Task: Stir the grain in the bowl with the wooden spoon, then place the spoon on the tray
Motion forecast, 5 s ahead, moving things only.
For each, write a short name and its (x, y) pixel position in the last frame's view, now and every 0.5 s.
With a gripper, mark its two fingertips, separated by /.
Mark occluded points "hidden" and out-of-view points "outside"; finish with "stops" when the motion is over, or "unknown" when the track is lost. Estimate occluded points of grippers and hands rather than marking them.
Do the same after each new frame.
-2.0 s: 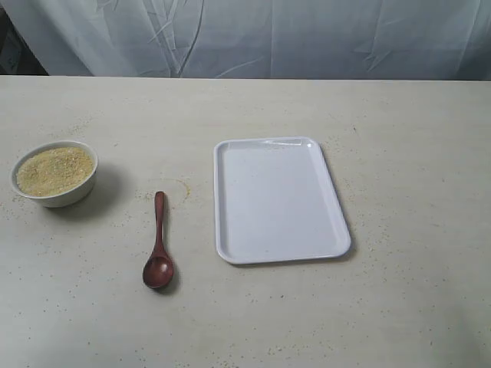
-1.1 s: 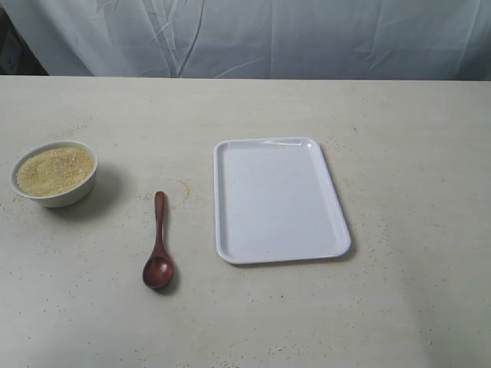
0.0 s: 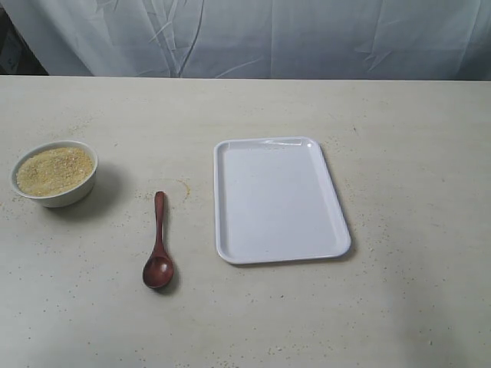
dark red wooden spoon: (159, 244) (159, 244) (159, 244) (167, 242) (153, 208) (94, 126) (81, 154) (82, 155) stops
robot's right gripper: outside (435, 133)/(435, 133) (227, 150)/(227, 150) (147, 207)/(174, 201) (158, 183)/(169, 181) (94, 83)/(103, 90) (97, 123)/(104, 130) (96, 124)/(118, 143) (117, 123)/(146, 129) (127, 124)/(128, 124) (77, 158)/(77, 158)

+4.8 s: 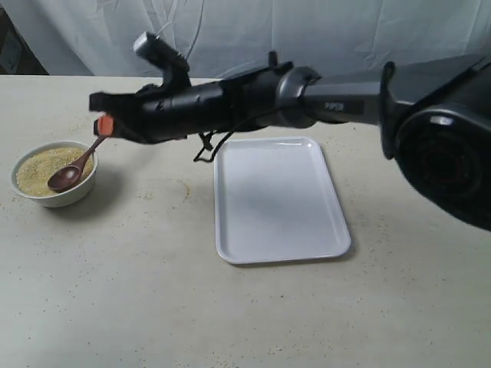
dark red wooden spoon: (84, 157) (84, 157) (84, 157) (84, 157) (84, 157) (86, 156) (81, 144) (63, 131) (50, 130) (45, 130) (46, 119)
robot's right gripper: (96, 132)/(96, 132) (82, 156)/(82, 156) (92, 148)/(92, 148) (121, 107)/(140, 129) (113, 116)/(132, 136) (106, 112)/(120, 128) (110, 111)/(113, 115) (47, 42)/(53, 41) (40, 89)/(46, 87) (23, 80)/(30, 78) (56, 82)/(62, 81)

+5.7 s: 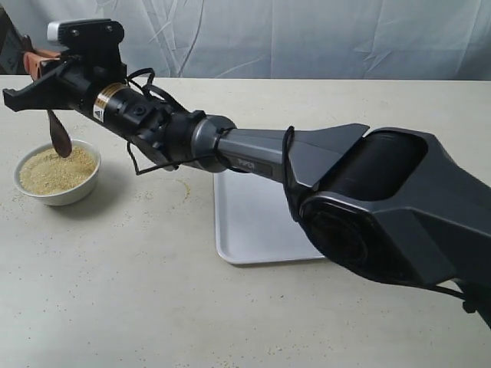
dark red wooden spoon: (48, 104) (45, 133) (34, 127) (63, 129) (47, 108) (97, 67) (180, 132) (262, 196) (253, 215) (273, 212) (292, 209)
white rectangular tray: (279, 200) (279, 200) (279, 200) (279, 200) (279, 200) (279, 200) (279, 200) (279, 200) (279, 200) (300, 197) (321, 193)
robot's right gripper: (28, 57)/(35, 56) (28, 91)/(34, 90) (24, 90)/(31, 89) (47, 84)/(53, 84) (29, 62)/(36, 61) (86, 7)/(93, 7) (209, 61)/(214, 63) (243, 155)/(248, 158) (232, 166)/(255, 177) (272, 163)/(294, 165) (314, 113)/(315, 113)

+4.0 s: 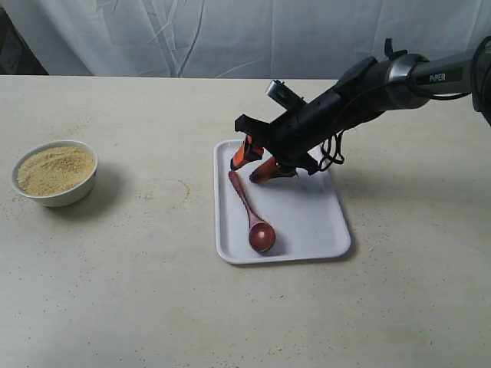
dark red wooden spoon: (253, 215) (273, 212) (292, 209) (296, 209) stops
white rectangular tray: (279, 200) (300, 197) (321, 193) (325, 192) stops
robot's right gripper: (232, 166)/(255, 177) (272, 163)/(294, 165) (314, 113)/(315, 113) (328, 95)/(329, 95) (384, 52)/(384, 52) outside outside outside outside outside outside

